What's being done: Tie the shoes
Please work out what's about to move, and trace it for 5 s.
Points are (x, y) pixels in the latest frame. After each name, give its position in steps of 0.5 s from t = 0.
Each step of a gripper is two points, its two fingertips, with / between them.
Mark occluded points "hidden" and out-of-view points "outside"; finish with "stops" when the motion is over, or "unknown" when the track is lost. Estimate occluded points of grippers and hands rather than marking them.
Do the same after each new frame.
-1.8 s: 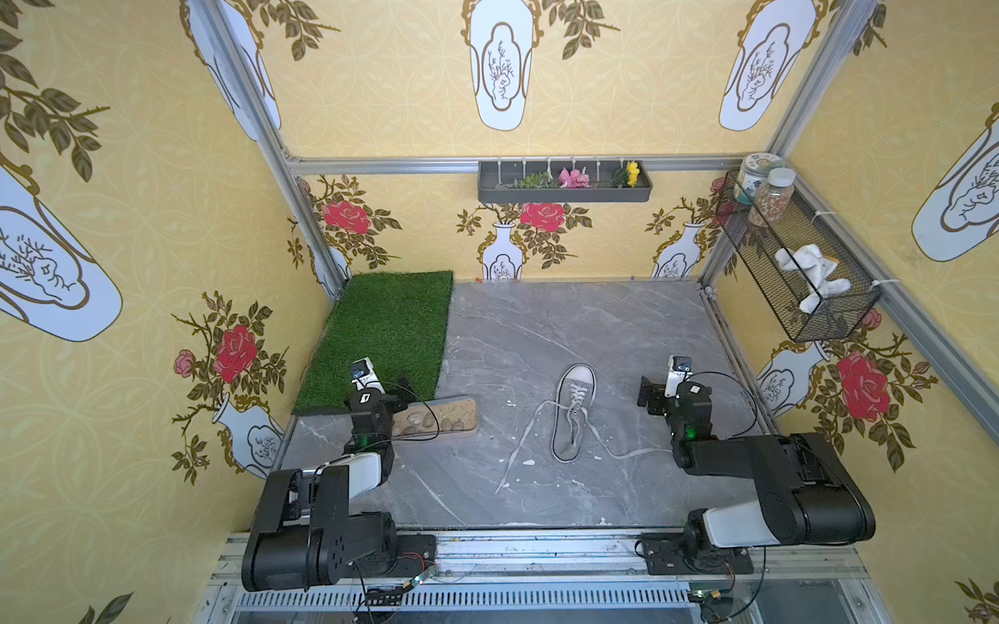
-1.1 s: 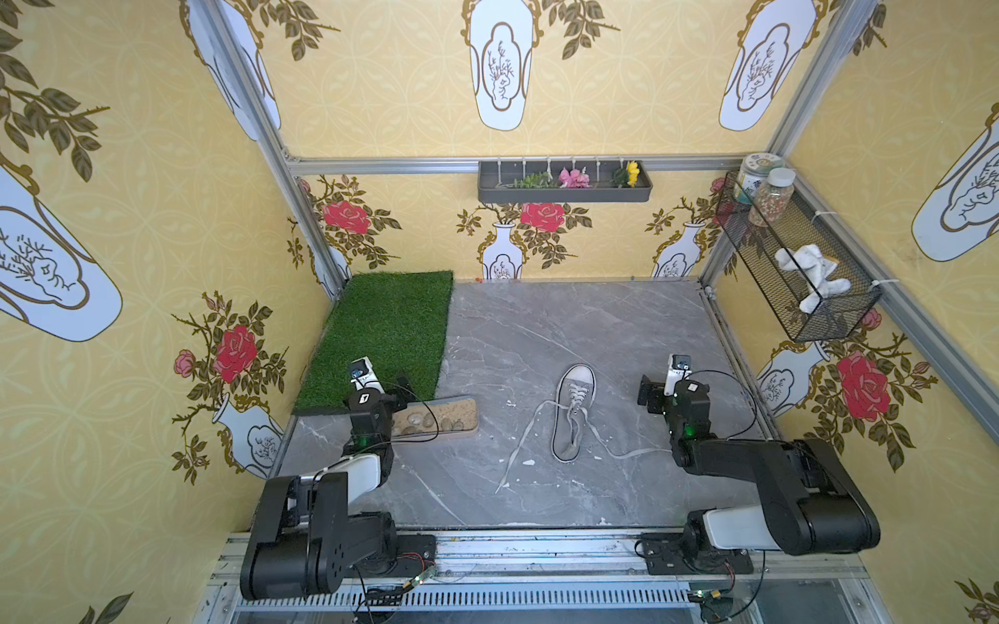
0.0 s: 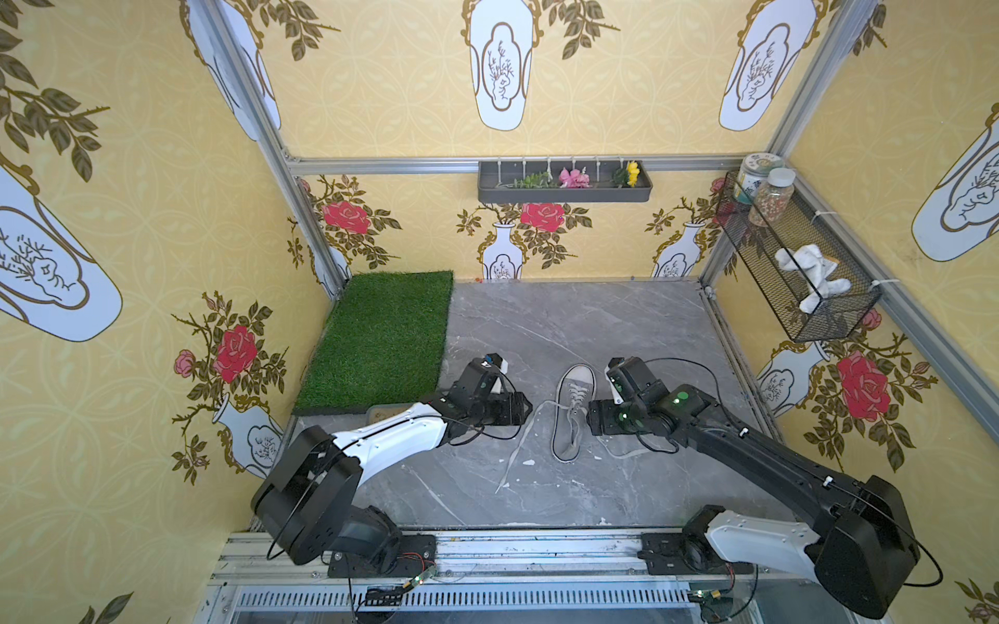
white shoelace: (568, 424) (568, 424) (568, 424) (569, 424) (570, 421) (573, 411) (575, 393) (571, 382) (567, 388) (565, 395) (562, 401)
robot's left gripper: (503, 405)/(529, 408) (512, 426)/(528, 432) (519, 428)/(525, 431) (524, 426)/(525, 426) (514, 418)/(514, 418) (521, 401)/(521, 401) (534, 373)/(535, 373) (540, 365)/(540, 365) (544, 368)/(544, 368) (541, 373)/(542, 373) (539, 380)/(539, 380)
robot's right gripper: (589, 420)/(623, 418) (628, 419)/(656, 427) (638, 432)/(661, 442) (643, 438)/(657, 446) (652, 428)/(652, 429) (651, 393)/(651, 394) (614, 339)/(614, 339) (586, 323)/(586, 323) (549, 353)/(549, 353) (550, 384)/(550, 384) (553, 393)/(553, 393)

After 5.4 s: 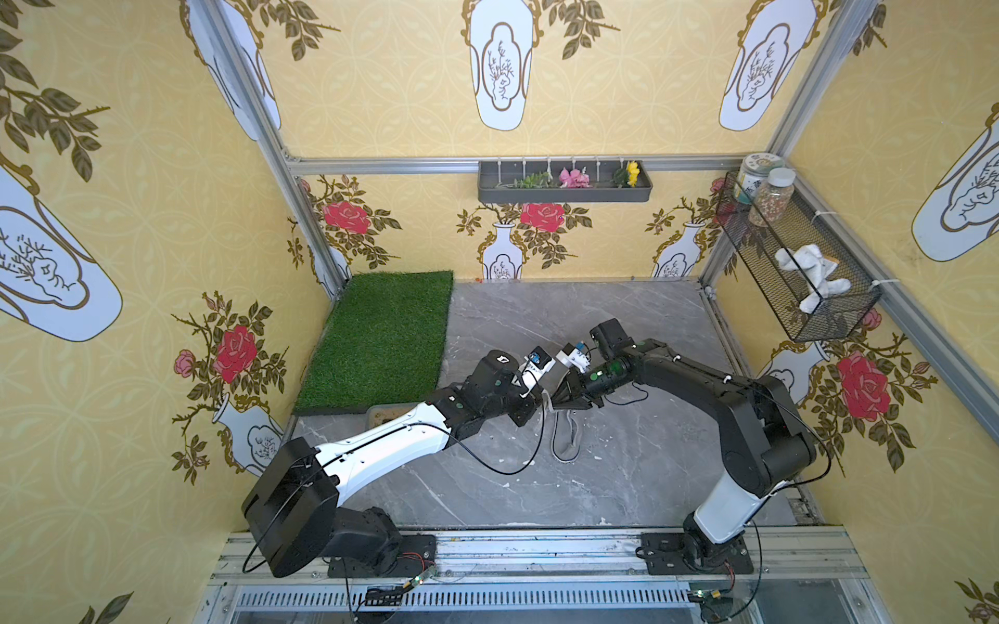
robot's right gripper: (550, 403)/(554, 405) (564, 409)/(572, 409) (527, 459)/(541, 458) (528, 451)/(542, 458) (533, 447)/(545, 457) (535, 435)/(544, 444) (539, 438)/(539, 438) (570, 418)/(570, 418) (576, 410)/(576, 410) (577, 410)/(577, 410) (568, 407)/(569, 407)

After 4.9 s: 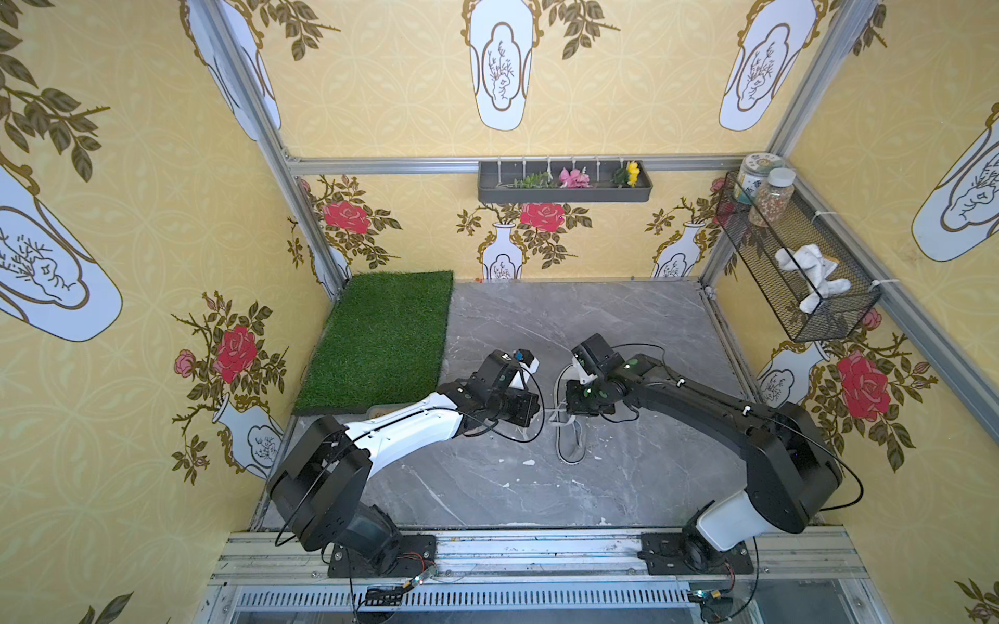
robot's left gripper: (537, 406)/(537, 406) (537, 406)/(537, 406) (537, 406)/(537, 406) (536, 406)/(536, 406) (537, 406)/(537, 406) (537, 408)/(537, 408) (545, 385)/(545, 385) (547, 374)/(547, 374) (544, 386)/(544, 386) (556, 401)/(556, 401) (554, 438)/(554, 438)
robot's right gripper: (570, 407)/(570, 407) (572, 413)/(572, 413) (574, 414)/(574, 414) (573, 418)/(573, 418) (570, 418)/(571, 418) (566, 416)/(567, 416) (587, 395)/(587, 395) (584, 409)/(584, 409) (582, 391)/(583, 391) (591, 372)/(591, 373) (607, 409)/(607, 409)

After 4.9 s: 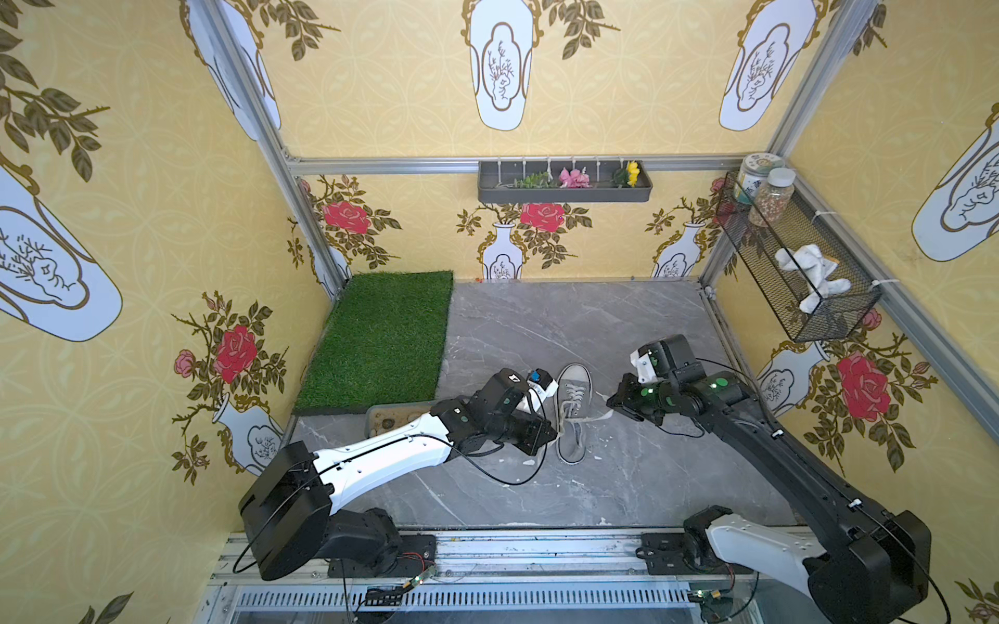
robot's left gripper: (555, 433)/(555, 433) (548, 445)/(555, 449) (543, 411)/(554, 416) (554, 397)/(563, 401) (559, 400)/(565, 402) (562, 403)/(568, 405) (564, 402)/(564, 402) (564, 396)/(564, 396) (566, 397)/(566, 397) (562, 401)/(568, 402) (546, 386)/(557, 387)
robot's right gripper: (608, 403)/(608, 404) (588, 410)/(588, 411) (590, 408)/(590, 408) (592, 409)/(592, 409) (593, 411)/(593, 411) (593, 412)/(594, 412) (592, 413)/(593, 413) (581, 419)/(581, 419) (571, 410)/(572, 410) (567, 407)/(567, 407) (561, 399)/(562, 399)

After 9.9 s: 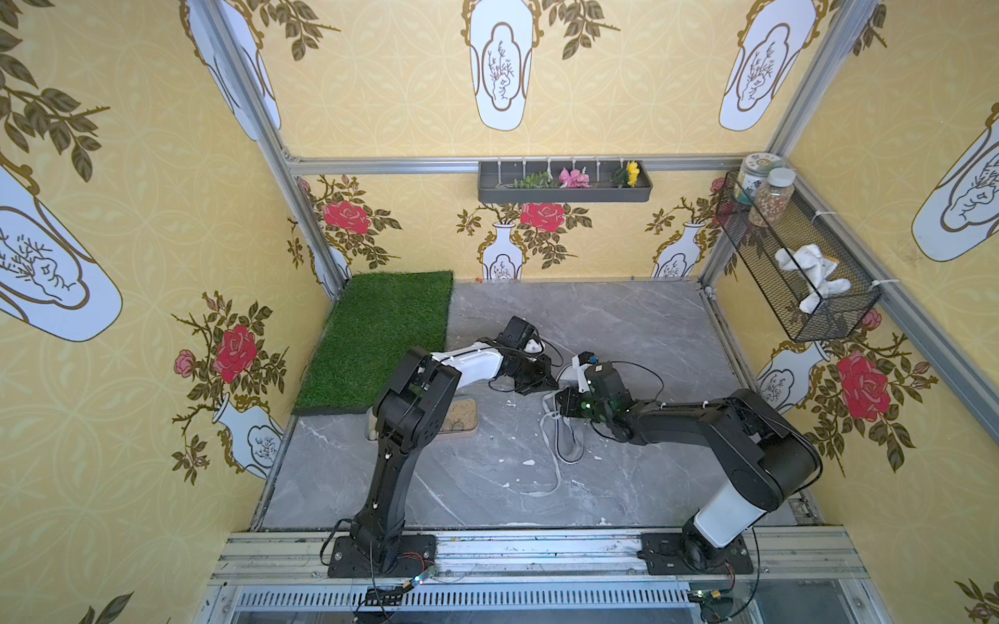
white shoelace: (557, 423) (556, 415) (559, 406) (559, 406) (564, 408) (568, 407) (568, 406) stops
robot's left gripper: (556, 386)/(557, 386) (553, 366)/(553, 366) (566, 345)/(566, 345) (576, 351)/(576, 351) (546, 356)/(561, 355) (533, 420)/(551, 425) (529, 445)/(542, 453) (532, 444)/(542, 451) (534, 446)/(544, 455) (533, 445)/(533, 445) (512, 403)/(512, 403)
robot's right gripper: (557, 397)/(557, 397) (560, 398)/(569, 398) (575, 376)/(589, 375) (569, 363)/(579, 361) (586, 359)/(586, 359) (602, 353)/(602, 353) (600, 359)/(601, 359) (601, 360)/(602, 360) (601, 361)/(601, 362) (604, 359)/(604, 359) (633, 361)/(633, 361)

